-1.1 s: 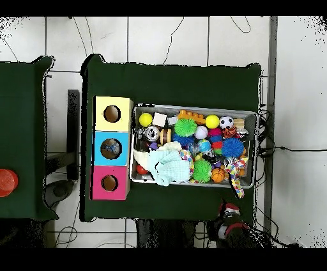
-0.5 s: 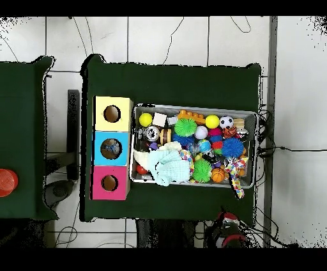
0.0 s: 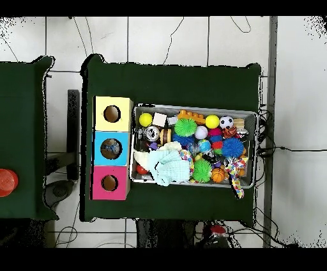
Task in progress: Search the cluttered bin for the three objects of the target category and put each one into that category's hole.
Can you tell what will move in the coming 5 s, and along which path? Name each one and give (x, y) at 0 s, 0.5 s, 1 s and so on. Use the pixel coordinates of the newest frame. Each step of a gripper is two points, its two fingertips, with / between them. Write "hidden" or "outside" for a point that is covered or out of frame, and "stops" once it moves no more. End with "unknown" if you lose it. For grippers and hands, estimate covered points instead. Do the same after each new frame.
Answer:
gripper: (214, 218)/(214, 227) (216, 245)/(222, 252) (227, 255)/(236, 260) (213, 255)/(222, 259) (211, 248)/(219, 252) (209, 244)/(217, 248) (210, 248)/(218, 252) (222, 262)/(230, 267) (236, 267)/(245, 270) (237, 266)/(247, 269) (241, 259)/(251, 261)

